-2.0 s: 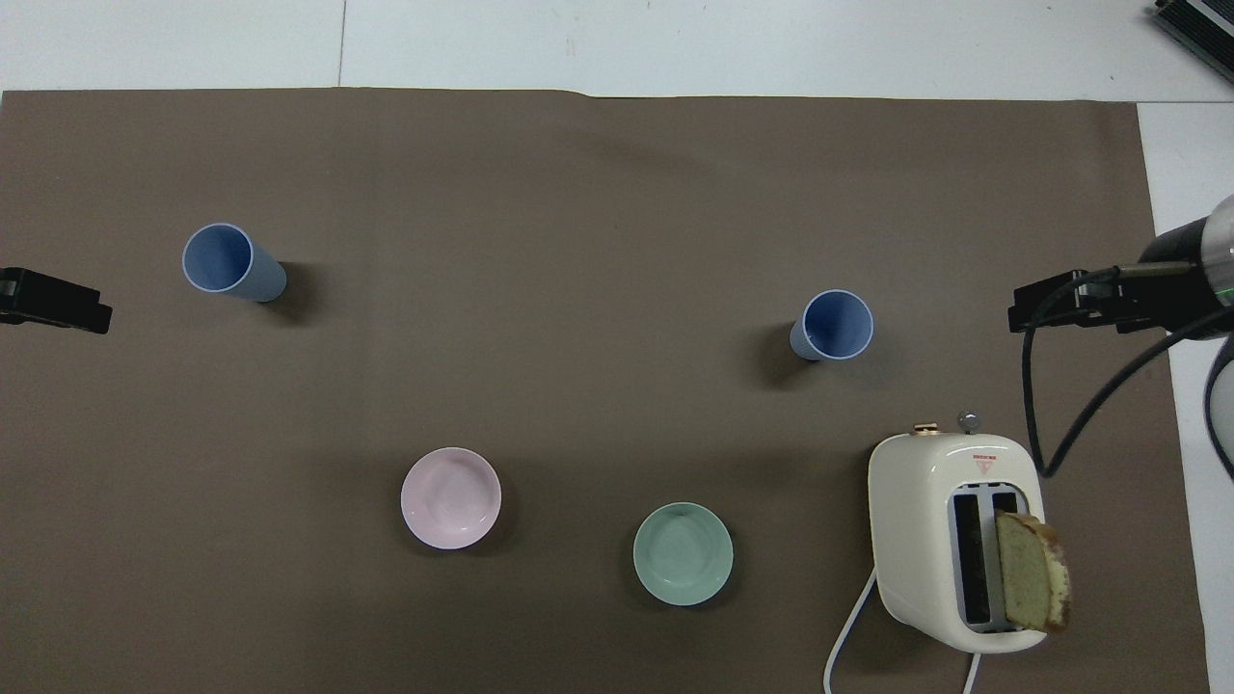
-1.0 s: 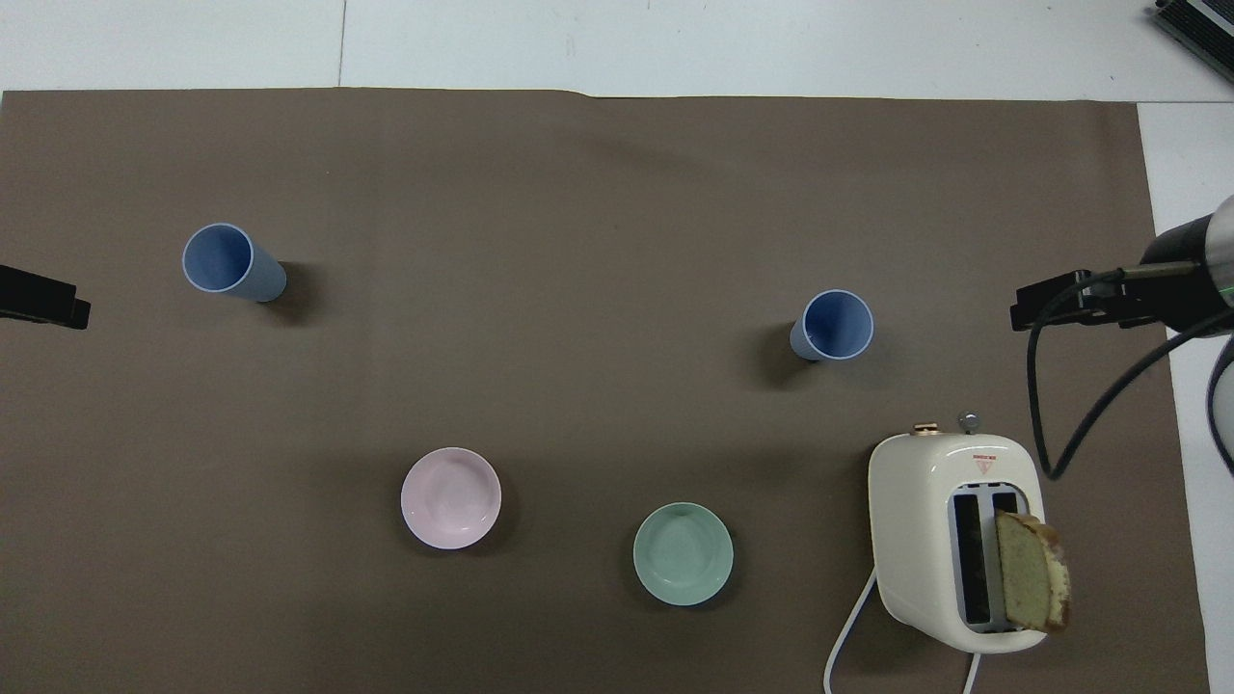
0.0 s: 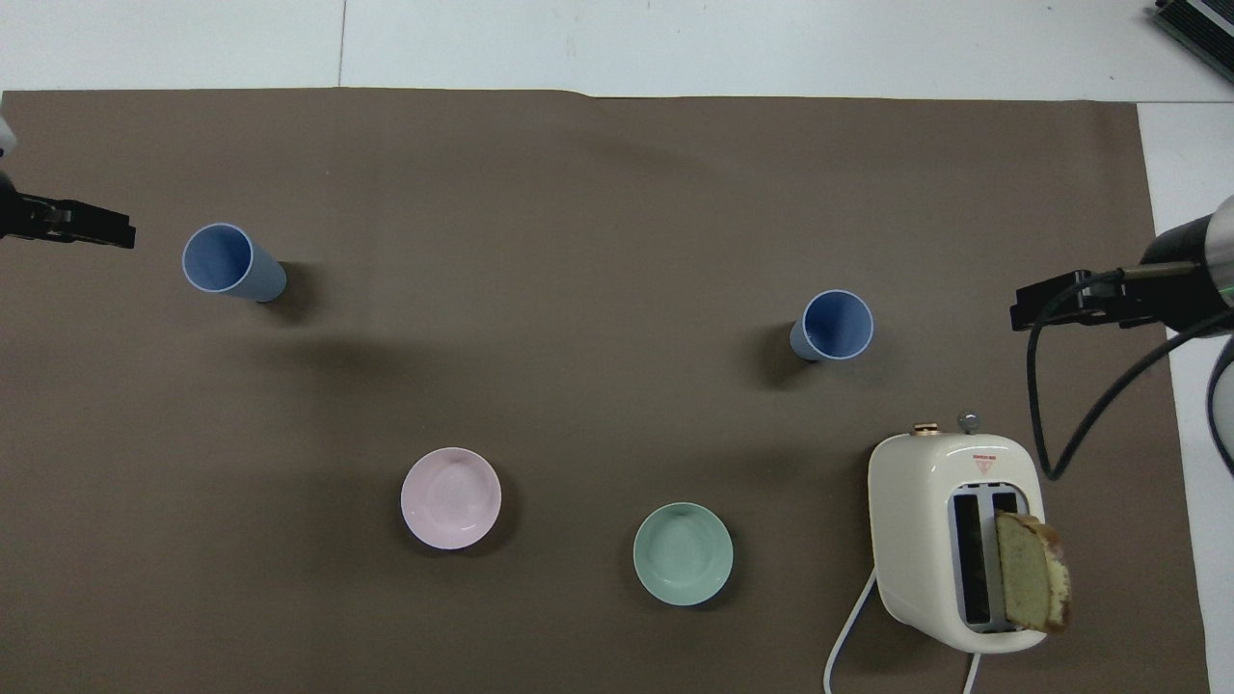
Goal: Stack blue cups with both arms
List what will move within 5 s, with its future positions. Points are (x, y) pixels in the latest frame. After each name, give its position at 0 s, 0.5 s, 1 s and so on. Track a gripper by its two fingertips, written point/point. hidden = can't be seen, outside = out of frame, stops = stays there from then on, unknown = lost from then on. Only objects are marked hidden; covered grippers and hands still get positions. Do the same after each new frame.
blue cup: (233, 262) (233, 262) (233, 262) (237, 262) (304, 256) (456, 296) (556, 345) stops
robot's left gripper: (119, 236)/(25, 229) (182, 222)/(101, 216) (218, 256)/(147, 252) (205, 262)/(188, 261) (247, 252)/(243, 252) (437, 294)/(433, 294) (531, 345)/(527, 345) (552, 322)/(495, 323) (440, 305)/(358, 309) (250, 286)/(158, 285) (81, 292)/outside
robot's right gripper: (1119, 315)/(1019, 318) (1119, 315)/(1019, 318) (1119, 315)/(1019, 318) (1119, 315)/(1019, 318) (1119, 315)/(1019, 318) (1119, 315)/(1019, 318) (1119, 315)/(1019, 318) (1119, 315)/(1019, 318) (1139, 315)/(1038, 315) (1061, 315)/(973, 317) (967, 304)/(891, 308)

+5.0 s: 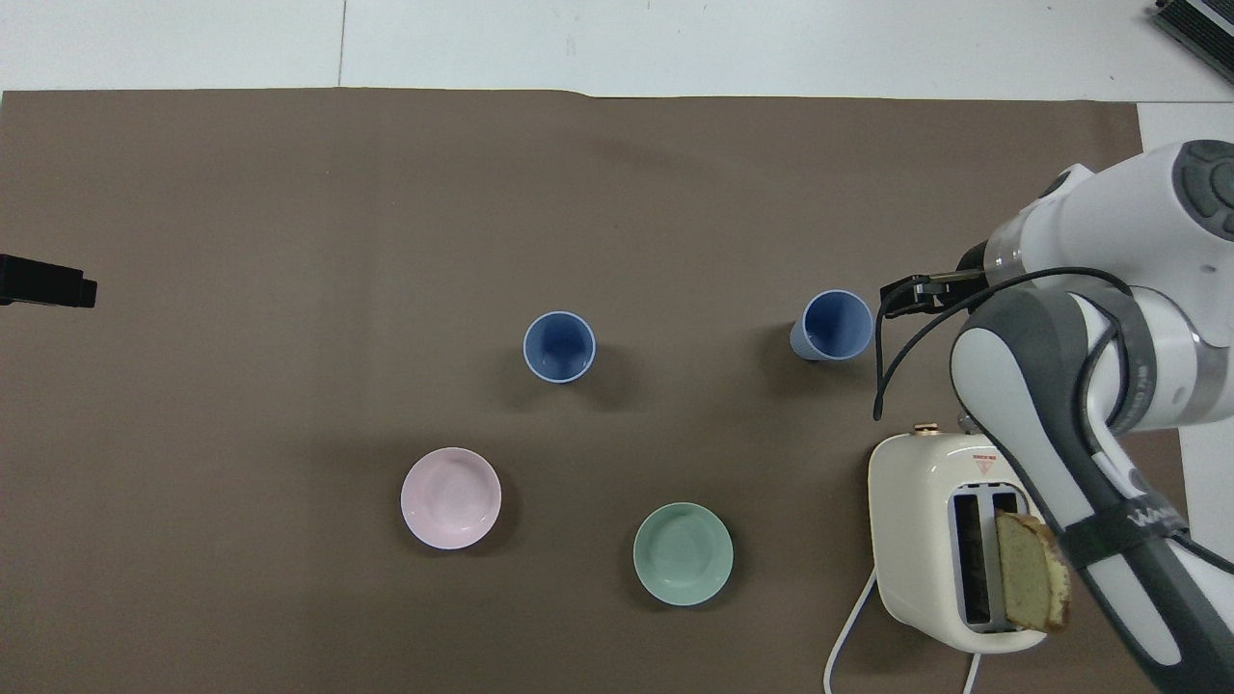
blue cup: (833, 326) (833, 326) (834, 337) (820, 321) (737, 283) (558, 306) (541, 327) (548, 337) (556, 343) stops
robot's right gripper: (968, 303)/(892, 308) (913, 323)/(843, 329) (877, 342)/(846, 345) (858, 328)/(855, 329) (761, 295)/(757, 294) (595, 320)/(591, 320) (581, 336)/(577, 336) (594, 357)/(590, 356) (613, 356)/(571, 347) (772, 308)/(686, 287) (1087, 286)/(977, 283)

